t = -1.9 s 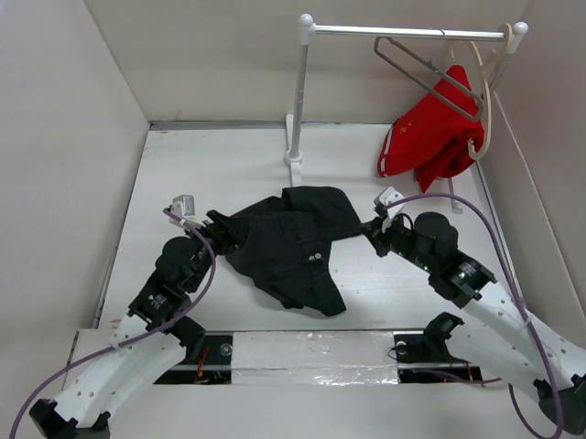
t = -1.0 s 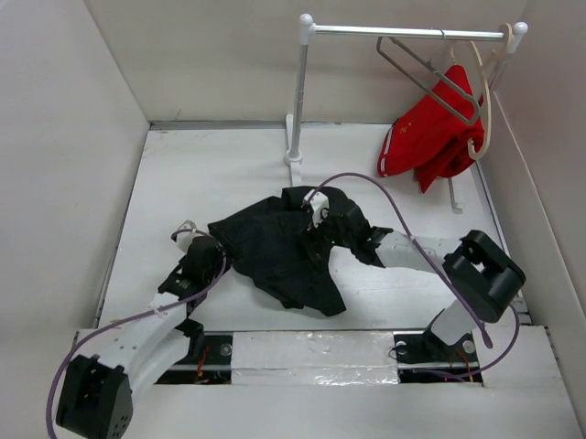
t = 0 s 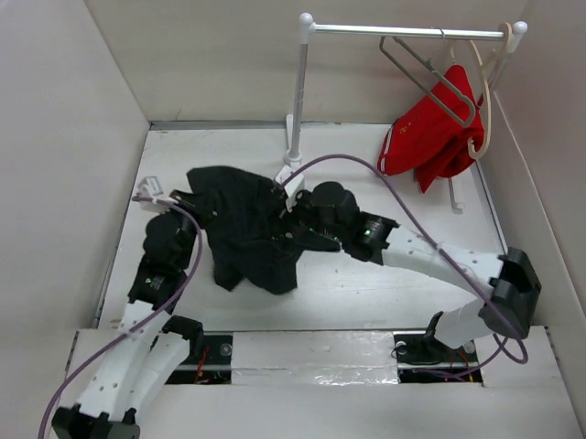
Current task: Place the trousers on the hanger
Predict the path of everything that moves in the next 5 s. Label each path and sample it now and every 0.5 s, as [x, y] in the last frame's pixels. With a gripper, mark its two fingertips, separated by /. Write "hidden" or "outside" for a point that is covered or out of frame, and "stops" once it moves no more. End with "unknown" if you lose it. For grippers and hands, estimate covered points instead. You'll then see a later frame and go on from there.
black trousers: [255, 227] [287, 237] [324, 269] [332, 267] [333, 266] [334, 266] [334, 265] [333, 262] stops
robot's left gripper: [212, 188]/[212, 188] [225, 117]/[244, 116] [274, 197]/[294, 191] [239, 221]/[247, 218] [187, 199]/[196, 193] [157, 195]/[167, 189] [165, 201]/[176, 195] [177, 206]/[189, 199] [195, 209]/[209, 202] [229, 220]/[238, 215] [225, 217]/[236, 212]
robot's right gripper: [273, 209]/[273, 209] [369, 167]/[369, 167] [440, 226]/[440, 226] [374, 213]/[374, 213] [239, 264]/[241, 250] [201, 283]/[202, 264] [204, 266]/[205, 263] [210, 235]/[210, 235] [232, 178]/[245, 163] [269, 159]/[269, 159] [315, 221]/[315, 221]

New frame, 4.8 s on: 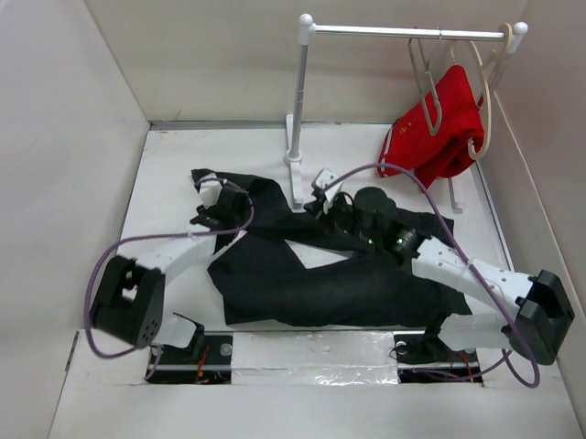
black trousers: [331, 259] [330, 258] [329, 257] [327, 255] [326, 252] [326, 250] [326, 248] [326, 248] [326, 247] [327, 244] [331, 244]
robot's left gripper: [221, 223]/[232, 218] [226, 214]/[233, 212] [225, 199]/[225, 199] [173, 148]/[173, 148] [164, 153]/[164, 153] [169, 145]/[188, 134] [214, 210]/[217, 207] [217, 255]/[232, 246] [224, 245]/[224, 245] [199, 209]/[199, 209] [252, 193]/[254, 192]
robot's right gripper: [305, 204]/[305, 204] [325, 228]/[325, 227] [332, 237]/[332, 236] [359, 225]/[359, 225] [399, 214]/[399, 214] [369, 224]/[381, 217] [323, 235]/[323, 235] [316, 240]/[319, 234] [320, 238]/[323, 233] [328, 236]/[331, 231] [332, 234]/[332, 234]

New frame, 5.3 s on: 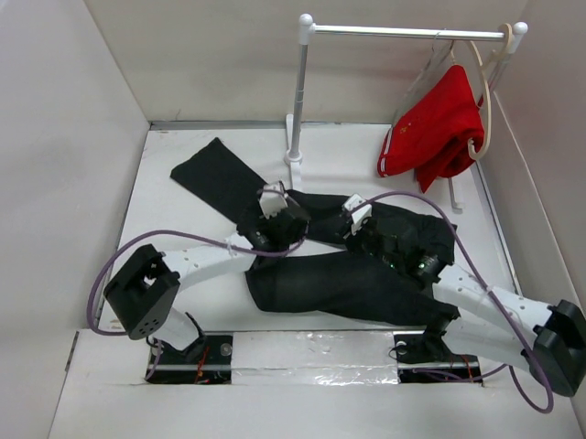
black trousers: [334, 244] [334, 244] [334, 244] [334, 244] [334, 244] [334, 244] [332, 244] [326, 244] [325, 244] [333, 233] [337, 227]
robot's left gripper: [291, 227]/[293, 226] [270, 269]/[288, 262] [299, 223]/[299, 223] [297, 223]/[304, 223] [305, 220]/[313, 220] [300, 221]/[300, 221] [258, 200]/[258, 200] [189, 212]/[189, 212] [168, 223]/[168, 223] [171, 219]/[171, 219] [176, 217]/[176, 217]
robot's right gripper: [336, 231]/[344, 222] [336, 234]/[342, 228] [364, 224]/[364, 224] [368, 239]/[376, 234] [364, 243]/[371, 237] [364, 243]/[372, 237] [387, 244]/[404, 240] [438, 239]/[463, 250] [438, 226]/[453, 233] [455, 214]/[456, 214] [453, 189]/[479, 201]

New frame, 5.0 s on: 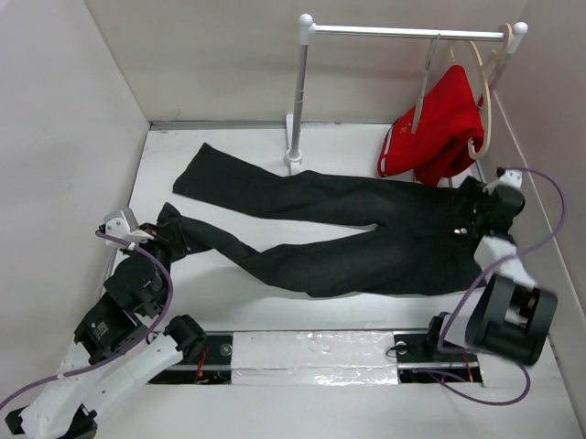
robot's left gripper: [176, 217]/[176, 217] [179, 218]/[179, 218] [179, 218]/[179, 218] [180, 218]/[180, 218] [175, 217]/[175, 217] [177, 207]/[177, 207] [184, 187]/[192, 183] [174, 209]/[179, 205] [177, 255]/[183, 245] [175, 234]/[175, 234] [149, 186]/[149, 186]
robot's right gripper: [454, 193]/[479, 204] [478, 261]/[492, 276] [474, 269]/[486, 286] [477, 270]/[490, 286] [483, 271]/[483, 271] [488, 260]/[488, 260] [483, 255]/[483, 255] [479, 254]/[479, 254] [470, 249]/[470, 249] [469, 247]/[469, 247] [485, 231]/[485, 231]

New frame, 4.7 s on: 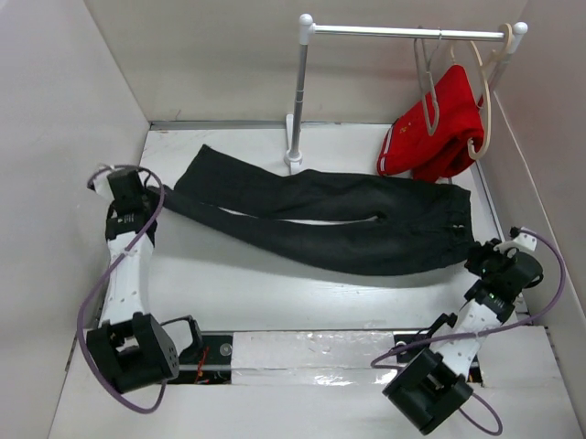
black trousers: [332, 215] [330, 219] [327, 224] [328, 223] [334, 214] [337, 207] [337, 207] [337, 207] [337, 207] [325, 212] [304, 218]
robot's left gripper: [156, 198]/[156, 198] [149, 189]/[149, 189] [139, 190]/[139, 190] [157, 178]/[157, 178] [176, 150]/[176, 150] [195, 144]/[197, 142] [187, 160]/[198, 150] [188, 195]/[200, 182] [197, 195]/[206, 185] [185, 195]/[185, 195] [152, 212]/[164, 198]
robot's right gripper: [472, 245]/[472, 245] [497, 229]/[497, 229] [498, 242]/[498, 242] [483, 242]/[483, 242] [487, 226]/[487, 226] [481, 216]/[482, 216] [466, 199]/[494, 212] [453, 210]/[474, 213] [435, 226]/[458, 226] [450, 232]/[450, 232] [436, 240]/[464, 249]

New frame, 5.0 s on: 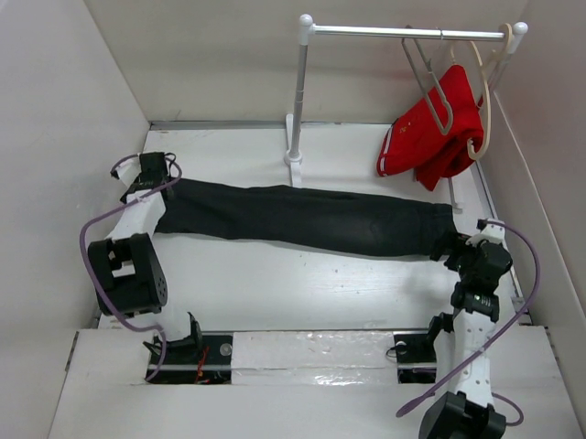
black trousers: [304, 218] [300, 216] [296, 214] [292, 212] [292, 212] [295, 214] [299, 217] [317, 217] [341, 220] [310, 221] [278, 222]
robot's left gripper: [152, 212]/[164, 198] [245, 196]/[245, 196] [280, 212]/[280, 212] [281, 208]/[281, 208] [280, 206]/[280, 206] [283, 211]/[283, 211] [304, 234]/[304, 234] [317, 250]/[317, 250] [357, 271]/[363, 272] [283, 218]/[297, 215] [227, 222]/[239, 218]
robot's right gripper: [436, 240]/[464, 249] [432, 241]/[455, 255] [448, 235]/[451, 237] [439, 231]/[463, 246] [432, 224]/[444, 235] [445, 228]/[447, 229] [438, 218]/[440, 218] [432, 196]/[435, 195] [408, 175]/[410, 174] [330, 161]/[332, 160] [263, 154]/[264, 153]

